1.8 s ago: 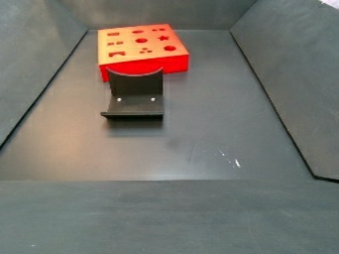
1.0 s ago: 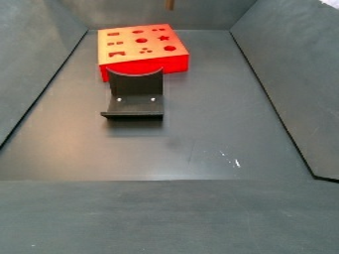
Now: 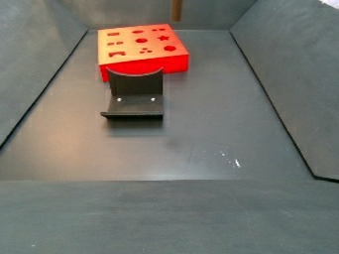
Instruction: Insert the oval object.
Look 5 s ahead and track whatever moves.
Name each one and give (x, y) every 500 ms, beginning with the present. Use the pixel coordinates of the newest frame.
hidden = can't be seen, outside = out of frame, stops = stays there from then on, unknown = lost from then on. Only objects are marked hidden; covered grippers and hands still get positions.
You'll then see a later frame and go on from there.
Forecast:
brown oval peg: (176, 10) (177, 11) (177, 12) (174, 12) (168, 10) (165, 7) (164, 5) (160, 5) (155, 6) (151, 7) (148, 7)

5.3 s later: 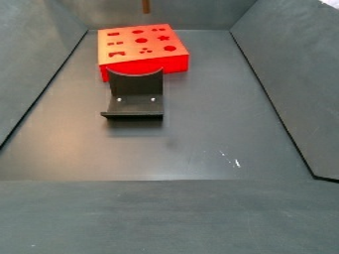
brown oval peg: (146, 6) (145, 6) (145, 6) (145, 6) (146, 6) (146, 6) (144, 6) (144, 6) (144, 8) (139, 10) (137, 12)

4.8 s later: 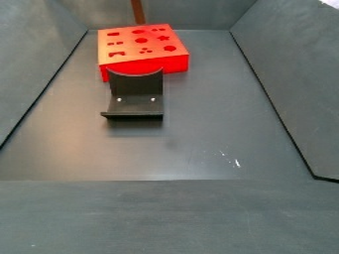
brown oval peg: (138, 12) (136, 12) (136, 11) (135, 12) (134, 12) (133, 13) (135, 13) (141, 14) (146, 14) (148, 15) (144, 14)

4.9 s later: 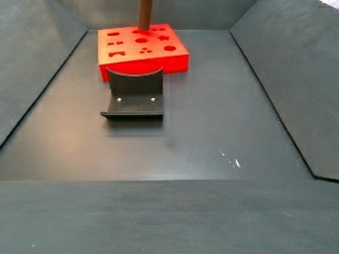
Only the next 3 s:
brown oval peg: (145, 14) (139, 14) (135, 14) (137, 15) (140, 16) (145, 17) (147, 19)
red block with shaped holes: (141, 50) (141, 50) (141, 50) (142, 50) (143, 51) (146, 52) (148, 53)

